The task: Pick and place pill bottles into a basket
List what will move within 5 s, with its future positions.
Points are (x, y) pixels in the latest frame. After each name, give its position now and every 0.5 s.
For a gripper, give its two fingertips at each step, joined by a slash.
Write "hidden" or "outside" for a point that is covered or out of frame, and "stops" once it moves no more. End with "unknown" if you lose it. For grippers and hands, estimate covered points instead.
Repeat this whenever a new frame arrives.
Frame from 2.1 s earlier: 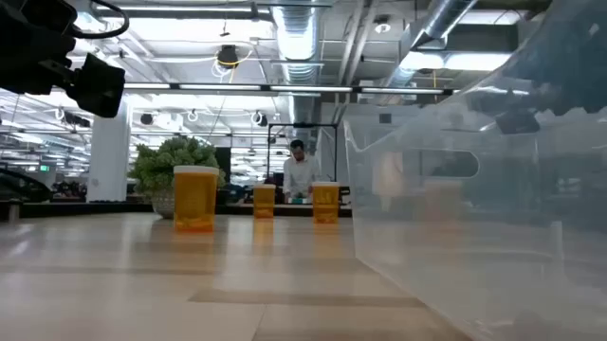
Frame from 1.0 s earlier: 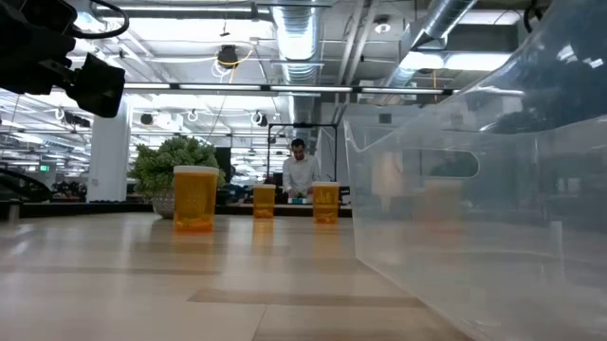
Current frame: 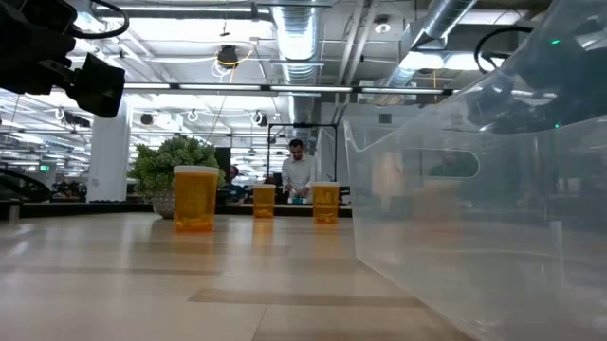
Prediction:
amber pill bottle with white cap: (440, 207) (438, 207) (438, 207) (428, 163) (433, 60) (465, 5) hidden hidden hidden hidden hidden
robot's right gripper: (451, 194)/(446, 196) (422, 199)/(418, 199) (421, 210)/(418, 210) (406, 172)/(402, 177) (410, 13)/(397, 38) outside outside outside outside outside outside

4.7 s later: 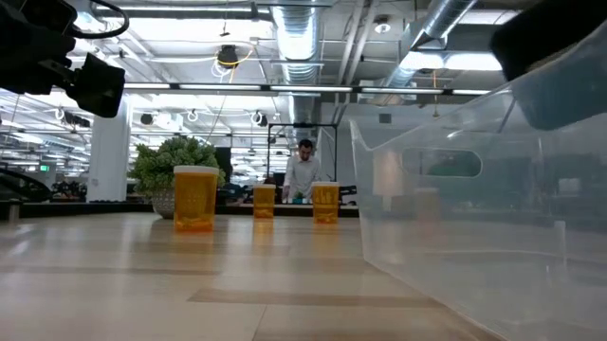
robot's right gripper: outside outside outside outside (390, 74)/(390, 84) (399, 138)/(411, 147) (418, 163)/(437, 164) (418, 165)/(438, 168) (416, 167)/(438, 173) (416, 168)/(444, 175) (415, 167)/(443, 173)

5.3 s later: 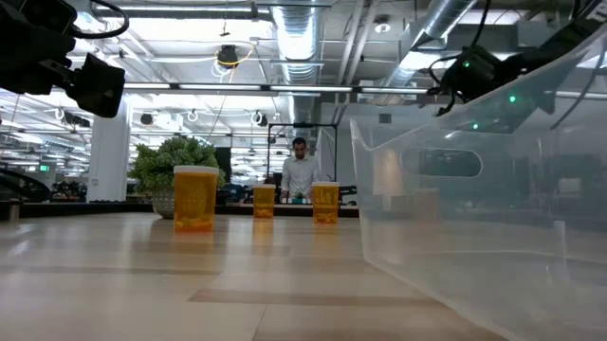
amber pill bottle with white cap: (426, 206) (423, 205) (419, 204) (412, 169) (397, 82) (398, 9) hidden hidden hidden (599, 40) (597, 90)
clear plastic bin: (499, 202) (499, 202) (499, 202) (499, 202) (499, 202) (499, 202) (499, 202) (499, 202) (499, 202) (499, 202) (501, 163)
robot's right gripper: (413, 181)/(442, 187) (400, 204)/(429, 208) (403, 204)/(421, 207) (383, 190)/(396, 193) (353, 87)/(363, 96) outside/(390, 9) outside outside outside outside/(596, 10) outside/(596, 116)

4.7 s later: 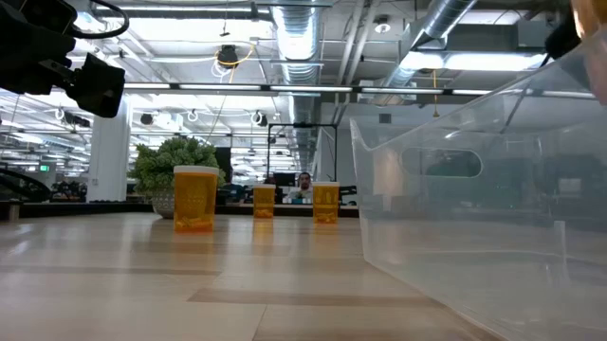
amber pill bottle with white cap: (599, 40) (596, 123) (556, 63) (470, 59) (415, 75) (404, 109) (401, 147) (398, 185) stops
clear plastic bin: (499, 202) (503, 137) (487, 191) (484, 202) (484, 202) (478, 195) (470, 187) (463, 178) stops
robot's right gripper: outside/(598, 63) outside/(573, 152) (594, 43)/(524, 100) (450, 61)/(423, 99) (395, 70)/(379, 107) (379, 115)/(362, 146) (385, 118)/(362, 155) (387, 100)/(359, 135) outside/(329, 34) (344, 42)/(350, 65) (363, 141)/(374, 150)

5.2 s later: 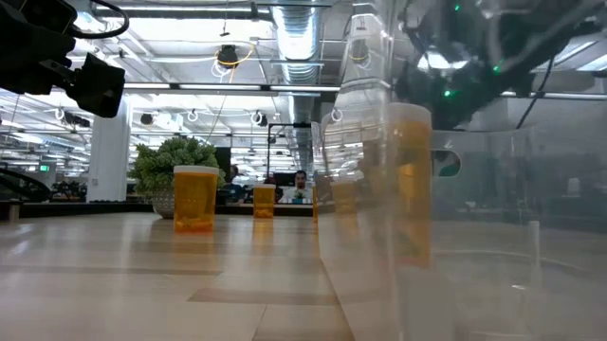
amber pill bottle with white cap: (325, 203) (325, 203) (324, 203) (322, 203) (321, 203) (320, 203) (320, 203) (306, 202) (288, 202) stops
robot's right gripper: (348, 156)/(361, 163) (327, 177)/(340, 184) (326, 176)/(339, 181) (323, 173)/(335, 180) (323, 176)/(335, 185) (325, 179)/(339, 186) (321, 175)/(334, 180) (302, 202)/(315, 206) (289, 188)/(301, 193) (281, 183)/(292, 188) (281, 180)/(289, 184)

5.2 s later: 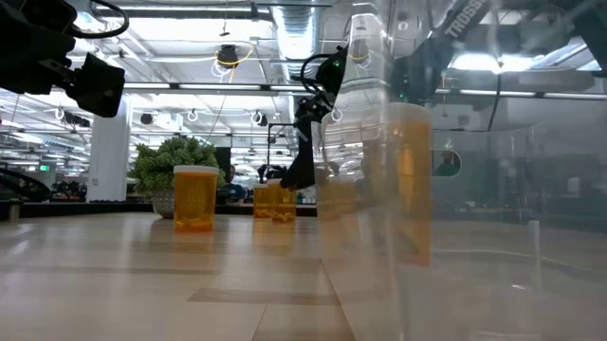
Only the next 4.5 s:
amber pill bottle with white cap: (283, 201) (275, 200) (274, 201) (274, 201) (274, 201) (266, 201) (255, 201) (255, 201) (256, 200) (258, 189)
robot's right gripper: (282, 181)/(288, 184) (289, 189)/(292, 191) (287, 188)/(297, 194) (274, 174)/(289, 184) (275, 172)/(288, 181) (265, 193)/(279, 201) (243, 180)/(259, 187) (242, 178)/(254, 185) (245, 182)/(253, 186) (248, 183)/(253, 186)

